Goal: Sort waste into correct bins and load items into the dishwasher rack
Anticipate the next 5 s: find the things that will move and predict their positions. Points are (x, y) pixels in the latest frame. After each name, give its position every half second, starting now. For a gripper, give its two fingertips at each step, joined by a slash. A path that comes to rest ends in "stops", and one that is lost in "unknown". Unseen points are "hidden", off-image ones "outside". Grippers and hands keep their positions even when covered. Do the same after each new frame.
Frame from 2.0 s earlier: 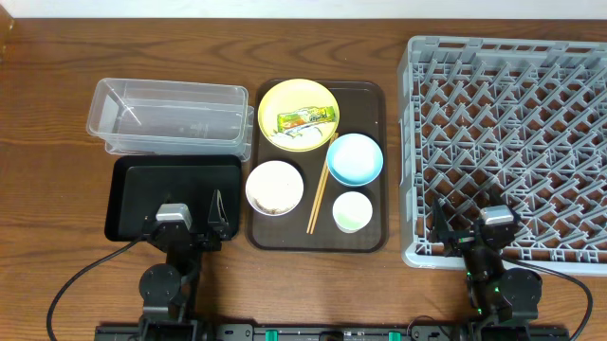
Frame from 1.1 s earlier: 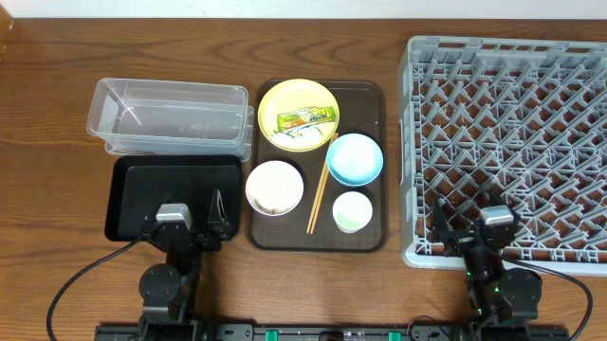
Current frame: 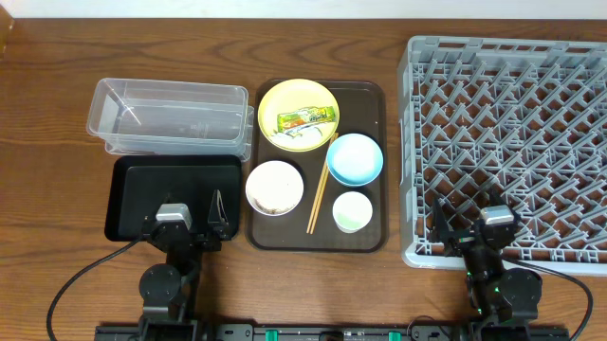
white bowl: (274, 188) (274, 188) (274, 188) (274, 188) (274, 188) (274, 188) (274, 188) (274, 186) hidden (217, 184) (215, 180)
rice scraps: (274, 190) (274, 190) (274, 190) (274, 190) (274, 190) hidden hidden hidden hidden (214, 191) (203, 197)
robot's left gripper: (171, 194)/(217, 193) (175, 203)/(219, 200) (172, 195)/(218, 190) (184, 178)/(228, 174) (250, 158)/(288, 164) (292, 181)/(317, 186) (296, 188)/(311, 190) (304, 185)/(306, 186) (287, 181)/(288, 181) (233, 169)/(234, 169) (215, 162)/(215, 161)
robot's right gripper: (436, 198)/(487, 190) (442, 194)/(494, 190) (442, 168)/(493, 166) (435, 159)/(484, 159) stops

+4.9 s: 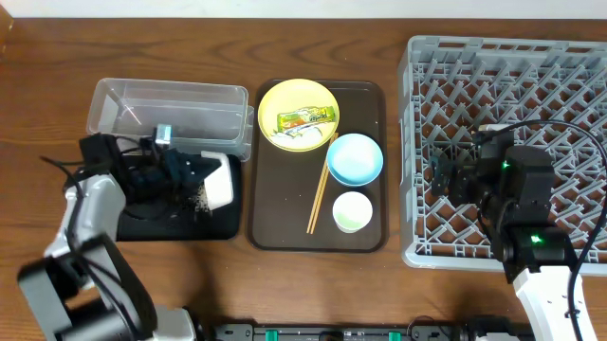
white bowl: (216, 180) (209, 181) (206, 183) (209, 180) (238, 175) (270, 179) (281, 182) stops
robot's left gripper: (218, 163)/(219, 162) (202, 161)/(202, 160) (193, 160)/(193, 160) (194, 158)/(193, 158) (254, 167)/(255, 166) (296, 174)/(297, 174) (305, 185)/(314, 188) (286, 170)/(304, 176) (290, 101)/(316, 114) (299, 108)/(322, 123) (301, 112)/(322, 127)

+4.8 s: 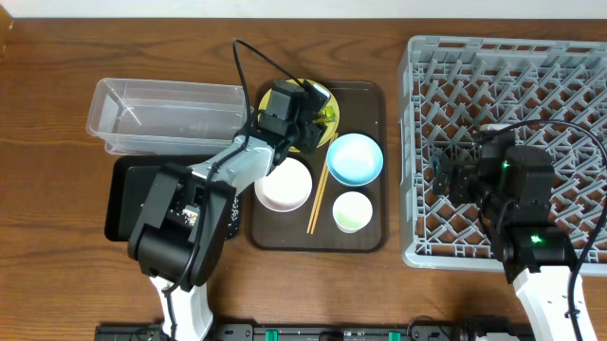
yellow-green snack wrapper: (306, 118) (306, 118) hidden hidden hidden (221, 101) (202, 122) hidden hidden (205, 123) (205, 123)
robot's left gripper: (301, 111)/(322, 127) (300, 109)/(320, 123) (303, 113)/(314, 121) (309, 113)/(310, 113) (306, 98)/(307, 98) (220, 86)/(221, 85) (186, 102)/(198, 89) (245, 93)/(269, 97) (299, 118)/(317, 135) (296, 123)/(312, 140) (297, 126)/(311, 140)

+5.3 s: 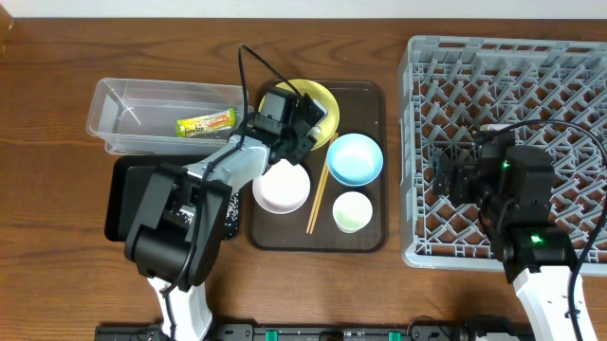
crumpled white tissue: (297, 137) hidden hidden (202, 128) (211, 130) (214, 131) (214, 131) (214, 131) (214, 131) hidden hidden
white cup: (352, 211) (352, 211) (352, 211) (352, 211) (352, 211) (352, 211) (351, 212) (343, 209) (334, 162) (349, 120) (360, 130)
robot's left gripper: (296, 128)/(311, 142) (302, 130)/(306, 134) (256, 88)/(258, 89) (185, 101)/(194, 97) (192, 100)/(216, 91) (289, 163)/(317, 170) (321, 193)/(347, 206) (334, 212)/(335, 212) (317, 143)/(318, 144) (338, 121)/(339, 120) (356, 143)/(356, 143)
robot's right gripper: (435, 158)/(484, 157) (435, 158)/(484, 157) (435, 158)/(484, 157) (435, 157)/(484, 156) (435, 157)/(484, 156) (435, 157)/(484, 156) (435, 157)/(484, 156) (435, 157)/(484, 156) (420, 144)/(466, 136) (377, 167)/(397, 135) (377, 167)/(386, 121)

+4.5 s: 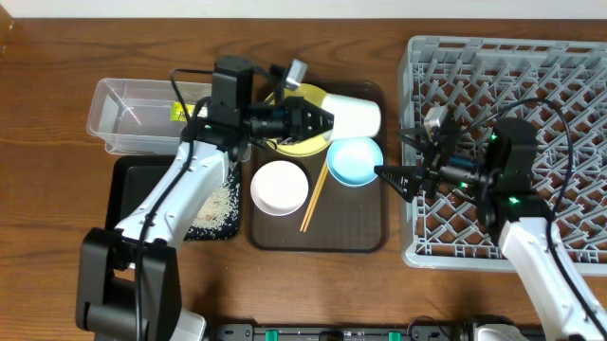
white cup: (350, 117) (361, 130) (368, 138) (375, 134) (386, 127) (413, 123) (461, 129) (494, 164) (494, 177) (489, 180) (489, 180)
robot's left gripper: (341, 123)/(341, 123) (357, 143)/(357, 143) (357, 144)/(358, 144) (357, 144)/(358, 144) (341, 146)/(346, 145) (259, 125)/(267, 123) (213, 128)/(223, 126) (207, 130)/(220, 128) (207, 130)/(221, 128) (205, 133)/(224, 129) (185, 160)/(206, 154)
robot's right gripper: (376, 168)/(395, 135) (377, 167)/(386, 121) (368, 169)/(374, 125) (368, 159)/(372, 129) (370, 154)/(378, 131) (404, 133)/(420, 122) (458, 137)/(486, 139) (497, 168)/(527, 175) (486, 175)/(514, 182) (476, 159)/(514, 169) (400, 122)/(428, 111)

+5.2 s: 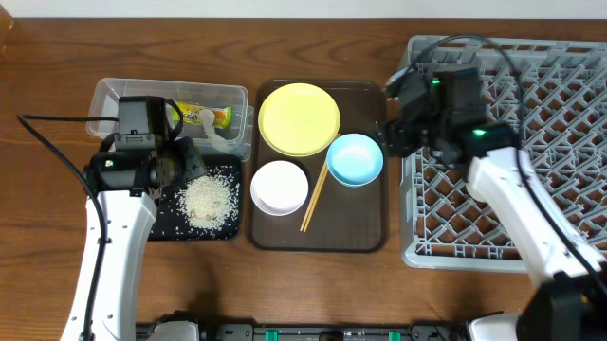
light blue bowl: (355, 159) (355, 159) (352, 159) (394, 89) (457, 54) (470, 57) (462, 60) (464, 47) (459, 54) (448, 66) (439, 76)
robot's right gripper: (371, 130)/(396, 114) (356, 152)/(374, 138) (370, 149)/(370, 149) (419, 70)/(419, 70) (497, 31)/(497, 31) (491, 48)/(491, 48) (480, 59)/(480, 59) (490, 41)/(490, 41) (483, 49)/(483, 49) (470, 66)/(470, 66) (443, 101)/(470, 94)

